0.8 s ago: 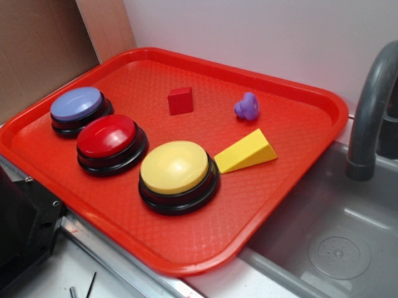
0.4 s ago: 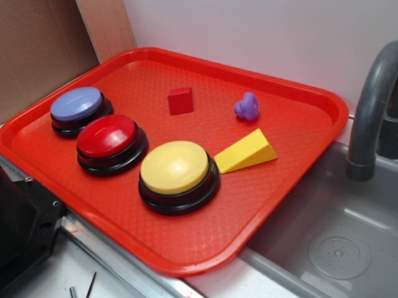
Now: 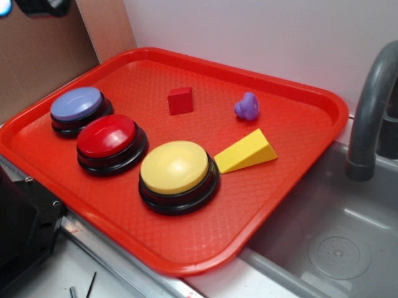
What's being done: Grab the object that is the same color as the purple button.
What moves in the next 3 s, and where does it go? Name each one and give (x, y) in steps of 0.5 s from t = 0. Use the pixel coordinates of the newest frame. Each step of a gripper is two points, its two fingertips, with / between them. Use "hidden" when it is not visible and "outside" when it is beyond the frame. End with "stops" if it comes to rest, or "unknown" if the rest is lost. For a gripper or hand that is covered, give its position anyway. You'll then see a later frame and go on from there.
purple rubber duck: (247, 107) (247, 107) (247, 107) (247, 107) (247, 107) (236, 80) (229, 64)
robot's right gripper: (10, 13)/(57, 10) (104, 51)/(159, 39) (172, 76)/(224, 62) (217, 96)/(266, 87) (231, 107)/(272, 102) (236, 108)/(262, 107) (206, 40)/(232, 39)

